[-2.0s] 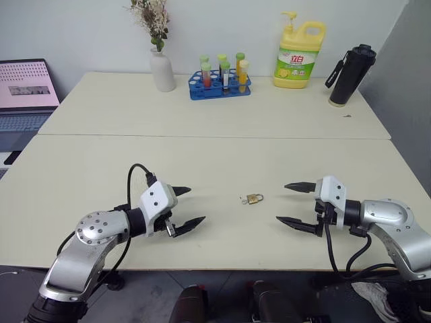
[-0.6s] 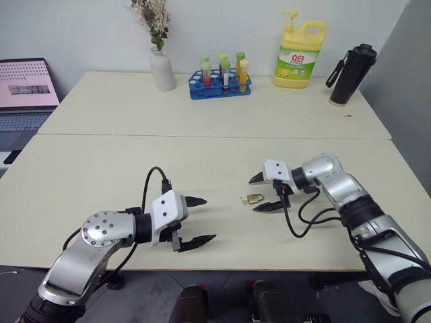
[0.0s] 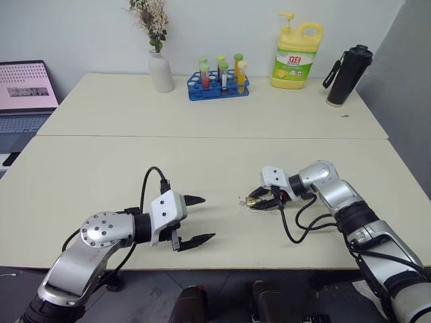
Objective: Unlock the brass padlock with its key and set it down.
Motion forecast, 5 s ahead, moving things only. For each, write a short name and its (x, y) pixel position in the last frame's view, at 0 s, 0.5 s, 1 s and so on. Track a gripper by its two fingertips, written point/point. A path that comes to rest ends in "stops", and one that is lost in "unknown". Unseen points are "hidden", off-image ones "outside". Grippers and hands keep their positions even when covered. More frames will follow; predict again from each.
brass padlock: (254, 201) (263, 194) (268, 188) (262, 177) (261, 174) stops
small padlock key: (244, 203) (253, 195) (258, 188) (252, 176) (251, 174) stops
left gripper: (206, 200)/(215, 233) (208, 189)/(221, 219) (223, 173)/(237, 200) (235, 161)/(250, 186) (247, 165)/(255, 179) (253, 173)/(255, 177) (244, 171)/(249, 182) (249, 167)/(253, 178) (254, 172)/(255, 174) (253, 173)/(253, 174) (252, 169)/(255, 177)
right gripper: (248, 196)/(250, 207) (257, 189)/(258, 199) (263, 183)/(263, 193) (259, 170)/(258, 180) (258, 168)/(257, 178) stops

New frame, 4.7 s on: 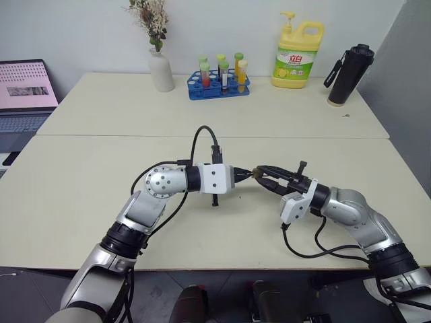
brass padlock: (260, 174) (260, 172) (261, 171) (261, 171) (261, 172) (256, 171) (256, 173) (259, 180) (258, 188) (257, 192) (254, 192)
small padlock key: (250, 174) (250, 172) (250, 170) (250, 171) (250, 172) (244, 171) (244, 173) (246, 179) (245, 186) (245, 190) (243, 189)
left gripper: (253, 173)/(253, 174) (251, 167)/(257, 178) (251, 161)/(260, 180) (257, 162)/(262, 176) (263, 170)/(265, 174) (257, 170)/(258, 174) (255, 172)/(257, 177) (258, 180)/(260, 185) (257, 187)/(259, 193) (257, 191)/(259, 198) (254, 190)/(256, 196)
right gripper: (257, 167)/(255, 178) (257, 165)/(256, 177) (257, 164)/(257, 176) (257, 164)/(257, 176) (257, 165)/(257, 177) (266, 178)/(263, 193) (267, 184)/(264, 196) (260, 182)/(260, 185) (260, 185)/(260, 187) (261, 190)/(261, 193) (263, 192)/(263, 195)

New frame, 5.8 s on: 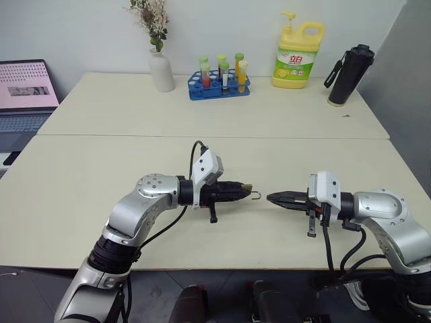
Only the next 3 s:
brass padlock: (250, 190) (252, 189) (251, 186) (252, 189) (251, 189) (244, 193) (244, 201)
small padlock key: (238, 188) (240, 187) (239, 184) (240, 186) (240, 186) (233, 191) (233, 199)
left gripper: (249, 188)/(251, 193) (251, 187)/(254, 192) (250, 184)/(252, 189) (251, 186)/(253, 192) (251, 186)/(253, 192) (245, 191)/(247, 195) (247, 197)/(250, 199)
right gripper: (267, 196)/(267, 199) (255, 199)/(255, 202) (255, 203)/(255, 205) (254, 190)/(255, 193) (258, 202)/(259, 204) (271, 196)/(268, 216) (272, 192)/(268, 223)

